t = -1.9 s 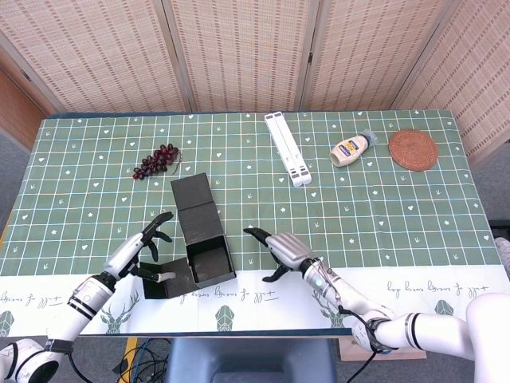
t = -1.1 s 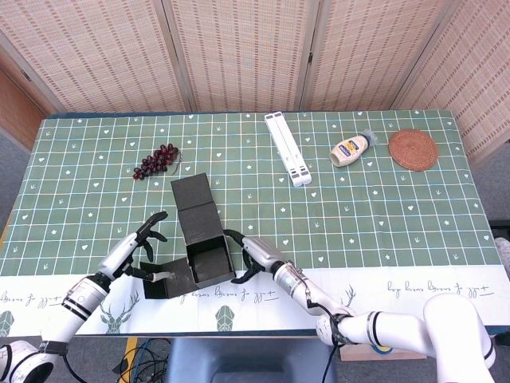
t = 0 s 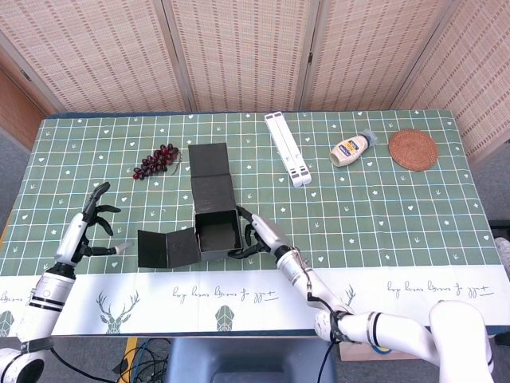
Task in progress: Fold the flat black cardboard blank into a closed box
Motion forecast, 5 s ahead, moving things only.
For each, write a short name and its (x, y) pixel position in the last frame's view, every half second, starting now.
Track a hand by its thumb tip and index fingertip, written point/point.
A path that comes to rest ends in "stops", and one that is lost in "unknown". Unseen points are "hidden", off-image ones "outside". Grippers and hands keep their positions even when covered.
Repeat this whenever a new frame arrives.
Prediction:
black cardboard box: (203, 213) (215, 196) (216, 201) (220, 200) (220, 200) (217, 207) (214, 211) (209, 214) (204, 220) (208, 229) (214, 229)
left hand: (131, 243)/(109, 184) (124, 234)/(94, 178) (140, 236)/(117, 177) (168, 249)/(146, 183) (183, 247)/(168, 184) (191, 251)/(196, 199) (192, 251)/(199, 212) (196, 259)/(206, 225) (198, 266)/(213, 236) (204, 275)/(218, 247) (206, 278)/(217, 251)
right hand: (229, 255)/(236, 207) (241, 240)/(255, 194) (240, 246)/(257, 200) (234, 248)/(251, 203) (232, 252)/(248, 207) (229, 259)/(240, 212) (228, 261)/(237, 214) (227, 264)/(233, 217) (228, 266)/(228, 221) (233, 272)/(232, 229) (237, 274)/(237, 232)

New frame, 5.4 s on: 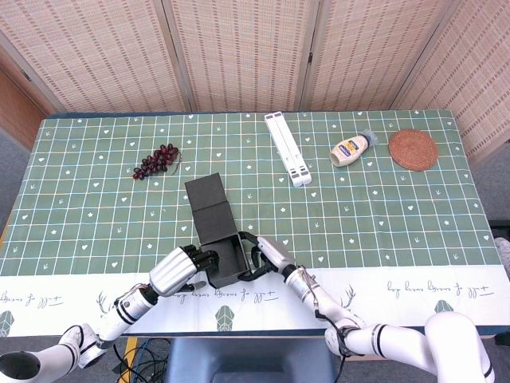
black cardboard box: (216, 231) (216, 233) (216, 234) (217, 236) (217, 237) (217, 237) (218, 238) (217, 239) (218, 239) (221, 227) (221, 215)
left hand: (206, 282)/(218, 255) (204, 281)/(216, 253) (206, 284)/(215, 257) (207, 286)/(219, 259) (209, 286)/(222, 260) (204, 286)/(216, 260) (205, 287)/(216, 260) (207, 290)/(219, 266) (210, 288)/(220, 266) (203, 281)/(221, 250) (182, 270)/(199, 227)
right hand: (238, 277)/(238, 234) (238, 279)/(238, 235) (240, 281)/(238, 237) (239, 282)/(238, 239) (240, 284)/(238, 239) (239, 284)/(238, 240) (239, 285)/(239, 241) (240, 286)/(239, 242) (238, 286)/(239, 243) (240, 276)/(243, 232) (237, 264)/(242, 221)

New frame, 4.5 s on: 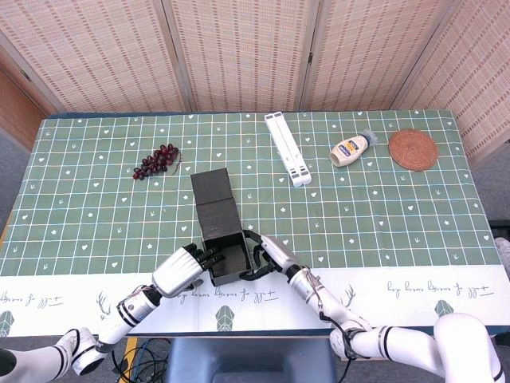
black cardboard box: (221, 227) (221, 215) (217, 217) (220, 219) (221, 219) (222, 219) (221, 218) (222, 218) (223, 229) (233, 247) (230, 265)
left hand: (203, 281)/(221, 250) (182, 270)/(199, 227) (172, 269)/(181, 219) (175, 275)/(179, 217) (192, 278)/(194, 223) (204, 274)/(201, 223) (214, 271)/(202, 227) (216, 272)/(202, 230) (210, 292)/(200, 242) (215, 306)/(210, 253) (210, 296)/(213, 244)
right hand: (240, 276)/(243, 232) (237, 264)/(242, 221) (234, 271)/(236, 220) (248, 274)/(245, 219) (264, 263)/(261, 202) (273, 259)/(270, 196) (280, 258)/(278, 197) (284, 251)/(286, 196) (259, 247)/(262, 195) (241, 232)/(230, 181) (219, 259)/(206, 201)

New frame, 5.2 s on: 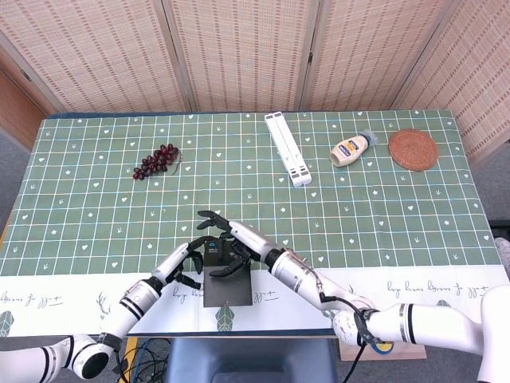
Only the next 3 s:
black cardboard box: (227, 272) (223, 263) (218, 262) (216, 257) (218, 251) (222, 252) (223, 255)
left hand: (207, 289)/(214, 239) (207, 277)/(204, 231) (197, 275)/(192, 223) (172, 263)/(165, 207) (162, 255)/(152, 198) (142, 251)/(132, 193) (104, 261)/(93, 205)
right hand: (210, 274)/(198, 212) (218, 272)/(197, 216) (224, 272)/(195, 223) (224, 266)/(197, 234) (226, 262)/(207, 241) (252, 255)/(236, 233) (319, 254)/(308, 228)

